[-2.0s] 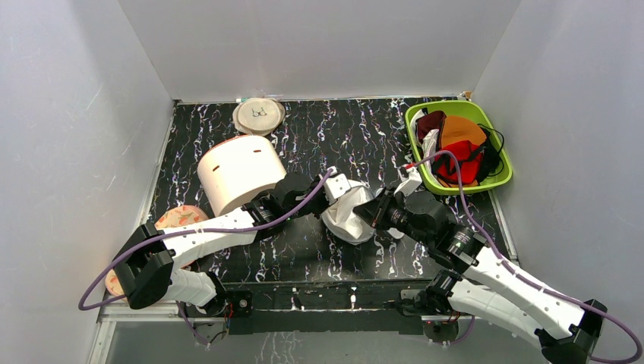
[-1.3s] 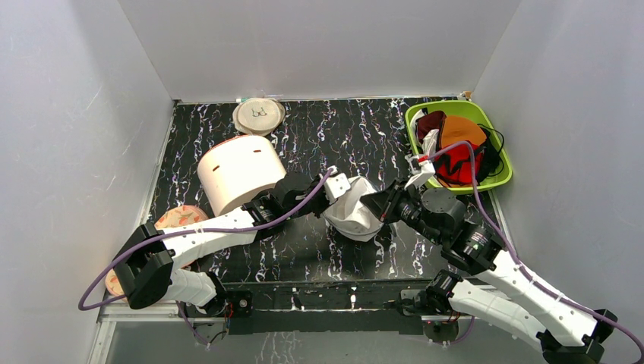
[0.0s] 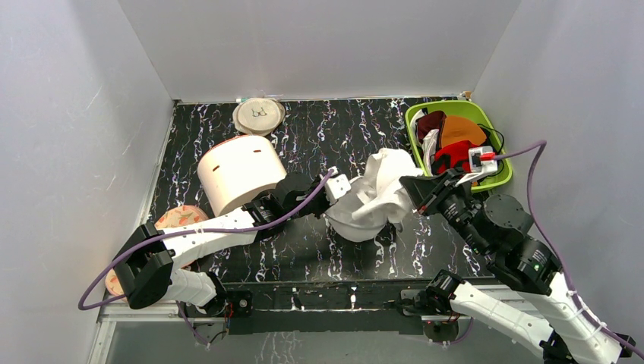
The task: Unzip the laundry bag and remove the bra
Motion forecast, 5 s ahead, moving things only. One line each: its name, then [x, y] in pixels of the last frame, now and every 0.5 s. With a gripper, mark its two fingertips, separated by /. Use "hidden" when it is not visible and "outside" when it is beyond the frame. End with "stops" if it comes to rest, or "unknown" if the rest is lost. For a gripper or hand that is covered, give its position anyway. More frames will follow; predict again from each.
white bra: [385, 188] [414, 174] [390, 187] [388, 177] [391, 170] [399, 159] [419, 141] [439, 131] [450, 126] stops
robot's left gripper: [339, 195]/[339, 195] [339, 195]/[339, 195] [336, 188]/[342, 201] [326, 168]/[344, 197] [303, 152]/[327, 179] [286, 119]/[316, 138] [263, 118]/[294, 133] stops
robot's right gripper: [401, 178]/[401, 178] [417, 169]/[417, 169] [396, 179]/[396, 179] [388, 164]/[388, 164] [392, 160]/[392, 160] [392, 151]/[392, 151] [439, 116]/[439, 116] [460, 94]/[460, 94] [447, 144]/[447, 144] [445, 132]/[461, 150] [418, 126]/[441, 140]

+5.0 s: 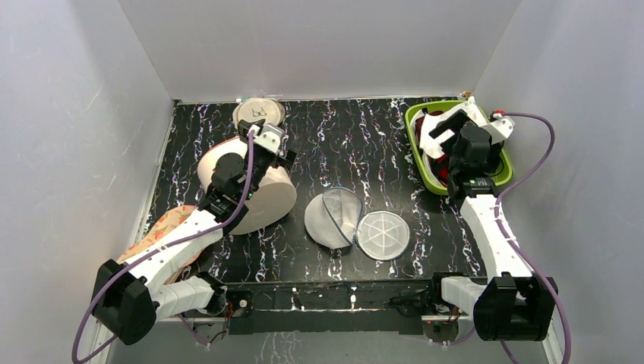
white mesh laundry bag: [356, 224] [356, 224] [356, 224] [356, 224] [355, 224] [350, 220] [351, 213] [352, 213] [353, 212] [368, 213] [393, 213]
robot's left gripper: [266, 120]/[296, 137] [261, 118]/[293, 134] [261, 118]/[293, 134] [262, 120]/[293, 136] [263, 121]/[294, 138] [267, 122]/[297, 139] [315, 138]/[336, 164] [373, 203]/[394, 230] [379, 213]/[399, 229] [382, 221]/[382, 221] [376, 205]/[376, 205]
robot's right gripper: [440, 123]/[463, 142] [365, 169]/[390, 175] [390, 217]/[415, 229] [403, 228]/[414, 236] [402, 231]/[405, 233] [404, 219]/[404, 219] [403, 198]/[403, 198] [402, 196]/[402, 196] [403, 199]/[403, 199] [399, 189]/[413, 197] [414, 163]/[440, 166]

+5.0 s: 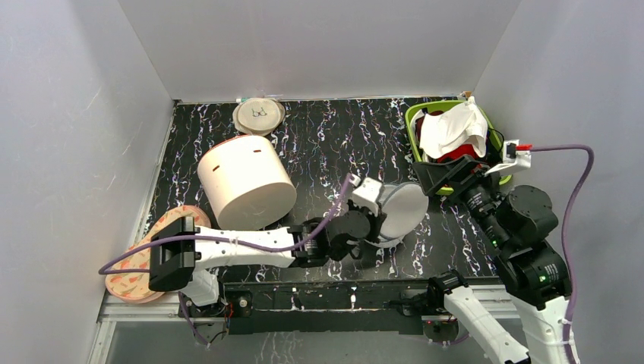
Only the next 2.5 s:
white mesh laundry bag: [393, 213] [385, 211] [376, 214] stops
robot's left gripper: [384, 213]/[384, 213] [367, 210]/[367, 210] [357, 221]/[357, 221] [344, 227]/[359, 220] [323, 187]/[350, 186] [240, 77]/[283, 87]
robot's right gripper: [414, 163]/[439, 168] [406, 168]/[432, 171] [401, 173]/[426, 176] [399, 175]/[424, 177] [398, 171]/[427, 168] [437, 128]/[476, 126]

